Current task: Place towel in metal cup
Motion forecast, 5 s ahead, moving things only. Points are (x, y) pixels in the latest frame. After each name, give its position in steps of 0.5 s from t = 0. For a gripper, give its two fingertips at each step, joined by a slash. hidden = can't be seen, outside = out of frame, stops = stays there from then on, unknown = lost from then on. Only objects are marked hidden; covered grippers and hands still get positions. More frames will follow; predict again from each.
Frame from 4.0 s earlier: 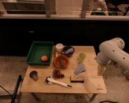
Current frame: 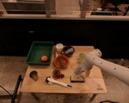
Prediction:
grey towel: (80, 69) (80, 69) (80, 69) (80, 69) (80, 69) (80, 69) (79, 69) (77, 68) (75, 67) (73, 66) (72, 65)
robot's right gripper: (87, 77)/(82, 65) (88, 76)/(82, 65) (88, 76)/(80, 66) (87, 76)/(78, 67) (86, 76)/(77, 67) (84, 73)/(79, 69) (83, 71)/(82, 71) (84, 70)/(83, 69) (85, 66)/(85, 66) (81, 66)/(80, 65) (78, 65)/(77, 65)

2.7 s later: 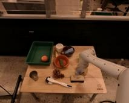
grey towel: (80, 70) (78, 69) (76, 68) (75, 67) (73, 66) (71, 65) (69, 64) (67, 63) (63, 65) (60, 66) (57, 67)
robot's right gripper: (83, 72)/(81, 70) (82, 71)/(82, 71) (85, 68)/(84, 68) (84, 66)/(83, 65) (80, 66)/(79, 65) (75, 65)/(75, 64) (72, 64)/(72, 64) (69, 64)/(68, 63) (66, 63)/(65, 62) (64, 63)/(63, 63) (59, 63)/(58, 63)

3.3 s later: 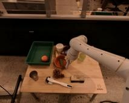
grey towel: (68, 63) (65, 64) (61, 65) (58, 67) (55, 68) (51, 69) (48, 70) (45, 71) (42, 73) (38, 74) (35, 75)
robot's right gripper: (70, 64)/(69, 63) (67, 63)/(66, 63) (64, 63)/(63, 63) (60, 63)/(60, 63) (56, 63)/(55, 63) (50, 64)/(49, 64) (45, 65)/(44, 65) (41, 68)/(40, 68) (38, 70)/(37, 70) (36, 72)/(35, 72) (35, 74)/(34, 74)

